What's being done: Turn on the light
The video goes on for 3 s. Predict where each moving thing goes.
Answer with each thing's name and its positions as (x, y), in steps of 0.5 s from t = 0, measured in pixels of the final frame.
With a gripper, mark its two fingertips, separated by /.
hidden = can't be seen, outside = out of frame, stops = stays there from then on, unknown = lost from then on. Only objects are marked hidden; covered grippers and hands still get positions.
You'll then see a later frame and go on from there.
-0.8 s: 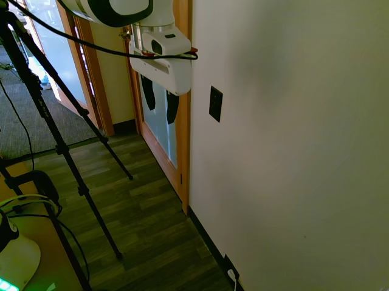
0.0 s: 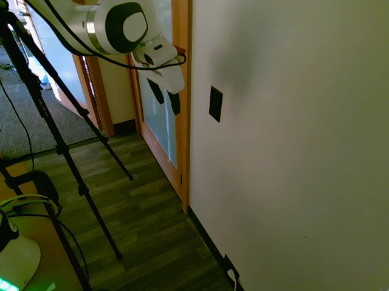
robot gripper: (162, 103)/(177, 115) (181, 103)/(194, 116) (197, 104)/(208, 117) (202, 105)/(213, 117) (204, 106)/(215, 118) (207, 108)/(217, 119) (209, 105)/(219, 116)

